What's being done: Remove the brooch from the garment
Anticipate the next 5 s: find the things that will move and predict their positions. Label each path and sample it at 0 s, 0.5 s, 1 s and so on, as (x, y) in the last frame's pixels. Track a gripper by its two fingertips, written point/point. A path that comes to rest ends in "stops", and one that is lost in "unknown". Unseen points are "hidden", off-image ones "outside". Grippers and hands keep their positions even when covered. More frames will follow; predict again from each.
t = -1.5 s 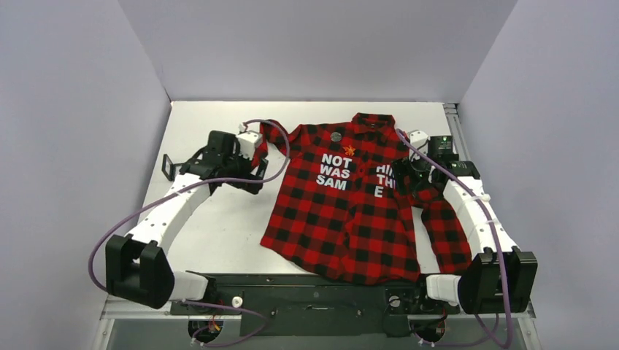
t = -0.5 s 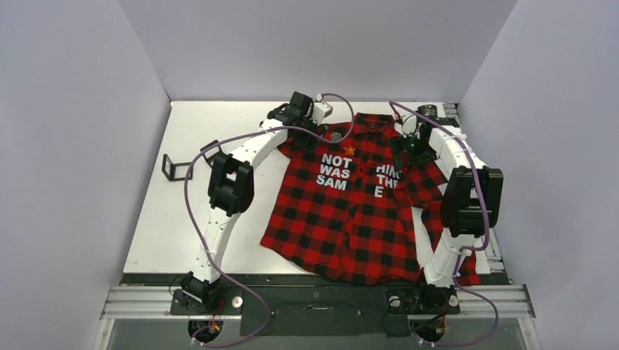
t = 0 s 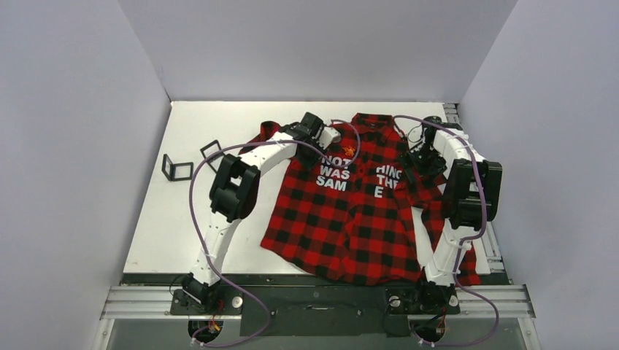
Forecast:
gold leaf-shaped brooch: (349, 150) (345, 163) (340, 175) (339, 181) (339, 181) (340, 181) (343, 181) (345, 181) hidden (341, 178) (341, 178)
red and black plaid shirt: (356, 200) (354, 209) (353, 217) stops
robot's left gripper: (308, 166)/(311, 170) (308, 202)/(309, 204) (302, 190)/(305, 193) (319, 167)/(322, 168) (325, 177)/(329, 176) (332, 182)/(337, 180) (339, 181)/(342, 180) (343, 179)/(343, 179) (342, 177)/(342, 177) stops
robot's right gripper: (411, 187)/(429, 181) (430, 211)/(446, 203) (405, 188)/(420, 180) (360, 172)/(366, 171) (343, 181)/(347, 182) (343, 183)/(346, 184) (345, 185)/(351, 185) (345, 180)/(354, 178) (347, 177)/(359, 176) (340, 176)/(348, 178) (338, 169)/(343, 172)

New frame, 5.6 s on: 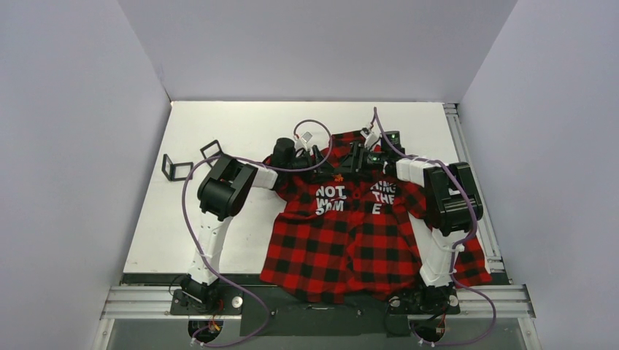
gold leaf-shaped brooch: (339, 178) (337, 176) (337, 175) (338, 176) (338, 175) (337, 174) (331, 174) (324, 177) stops
robot's left gripper: (332, 178)/(337, 173) (329, 178)/(332, 174) (328, 177)/(329, 176) (332, 173)/(333, 172) (333, 174)/(333, 174) (333, 173)/(334, 172) (326, 174)/(330, 170) (320, 175)/(326, 170) (319, 181)/(323, 178) (320, 182)/(321, 181) (319, 183)/(319, 183)
robot's right gripper: (334, 171)/(339, 174) (333, 171)/(339, 174) (338, 163)/(347, 168) (337, 165)/(346, 170) (335, 164)/(344, 169) (332, 165)/(339, 170) (322, 166)/(328, 171) (315, 168)/(322, 174) (311, 169)/(319, 177) (318, 164)/(324, 172) (328, 172)/(335, 176)

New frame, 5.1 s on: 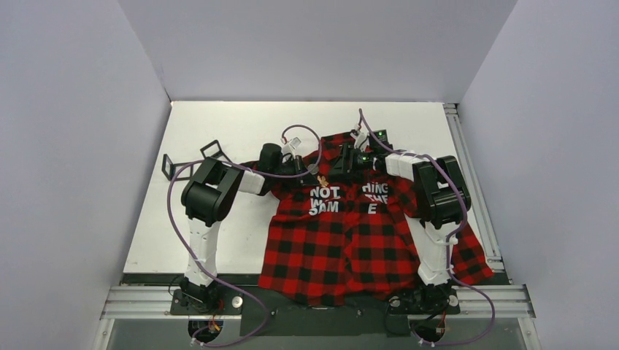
robot's right gripper: (328, 174)/(335, 177) (327, 169)/(333, 173) (326, 169)/(330, 172) (324, 171)/(326, 174) (325, 175)/(327, 177) (324, 172)/(326, 174) (322, 171)/(324, 172) (325, 178)/(325, 179) (324, 183)/(327, 184) (330, 183)/(334, 184) (337, 189)/(337, 189)

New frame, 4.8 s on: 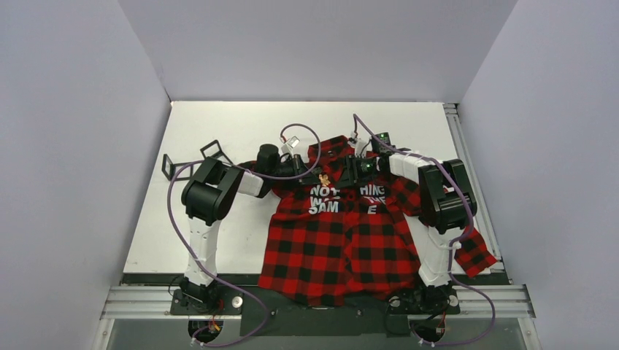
gold leaf-shaped brooch: (324, 180) (328, 178) (324, 178) (318, 172) (311, 168) (324, 175) (327, 179) (328, 180) (330, 182) stops
robot's left gripper: (320, 181)/(320, 181) (324, 178)/(324, 178) (320, 179)/(320, 179) (313, 174)/(313, 174) (306, 167)/(306, 167) (319, 175)/(319, 175) (322, 179)/(322, 179) (322, 178)/(322, 178) (323, 179)/(323, 179) stops
robot's right gripper: (335, 187)/(340, 188) (337, 185)/(337, 185) (338, 179)/(338, 179) (342, 178)/(343, 178) (349, 170)/(357, 170) (344, 176)/(354, 171) (335, 195)/(342, 187) (334, 204)/(340, 196) (348, 200)/(353, 192) (339, 192)/(346, 185) (335, 195)/(341, 188)

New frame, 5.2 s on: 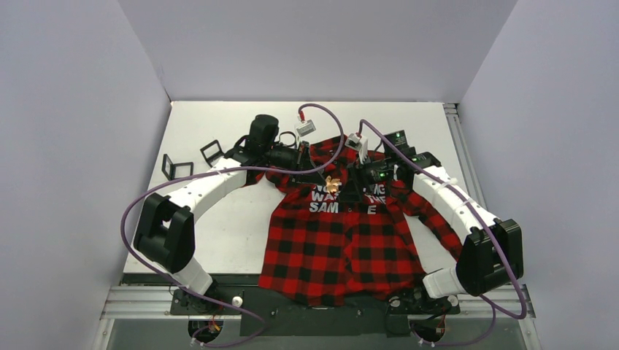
gold leaf-shaped brooch: (333, 185) (333, 187) (333, 188) (332, 188) (331, 188) (331, 188) (331, 189) (331, 189) (332, 188) (334, 185) (321, 176)

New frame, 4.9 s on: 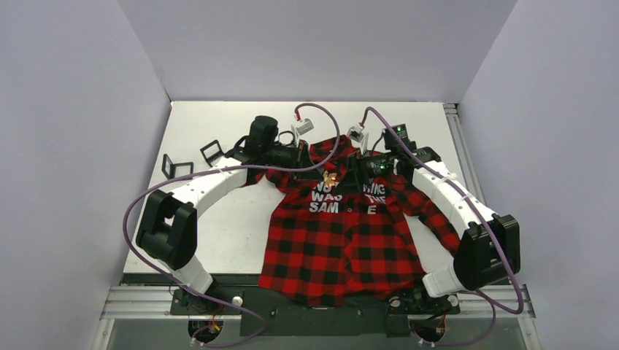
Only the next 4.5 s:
gold leaf-shaped brooch: (330, 179) (277, 161) hidden hidden hidden hidden hidden hidden (178, 166) (178, 166)
robot's left gripper: (324, 178)/(324, 178) (252, 159)/(252, 159) (191, 157)/(191, 157) (177, 162)/(177, 162) (175, 165)/(175, 165) (175, 167)/(176, 168) (178, 169)/(183, 171) (174, 160)/(181, 162) stops
robot's right gripper: (335, 192)/(339, 187) (343, 178)/(351, 176) (343, 179)/(352, 176) (343, 182)/(352, 179) (343, 184)/(351, 181) stops

